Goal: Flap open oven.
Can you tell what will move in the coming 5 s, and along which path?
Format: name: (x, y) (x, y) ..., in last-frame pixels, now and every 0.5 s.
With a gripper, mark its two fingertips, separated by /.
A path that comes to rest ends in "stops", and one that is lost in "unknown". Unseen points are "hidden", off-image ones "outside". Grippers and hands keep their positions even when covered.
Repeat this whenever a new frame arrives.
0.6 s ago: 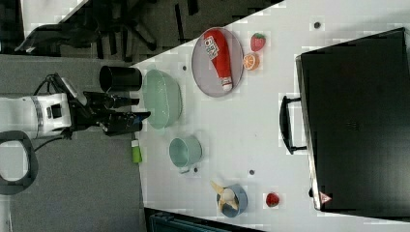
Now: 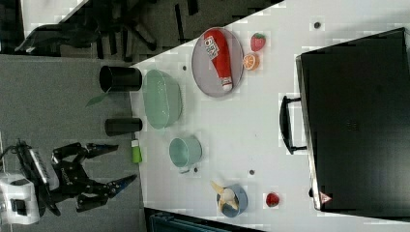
oven door with black handle: (306, 125) (306, 125) (306, 125) (306, 125) (306, 125) (306, 125) (306, 125) (306, 125) (301, 124) (294, 123) (289, 123)
black two-finger gripper: (119, 147)/(136, 176) (137, 151)/(156, 163) (156, 155)/(176, 151) (174, 159)/(196, 138) (230, 141)/(243, 131) (272, 129)/(277, 127) (288, 128)/(287, 127) (304, 128)/(296, 126) (294, 125)/(289, 125) (282, 123)/(279, 124) (274, 126)/(274, 127)

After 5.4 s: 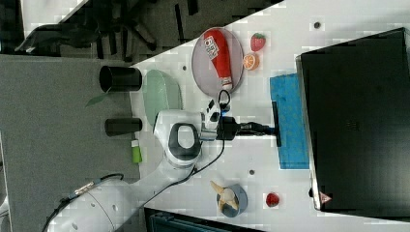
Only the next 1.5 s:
black two-finger gripper: (276, 131)/(277, 132) (249, 124)/(252, 126) (220, 118)/(224, 121) (191, 112)/(195, 116)

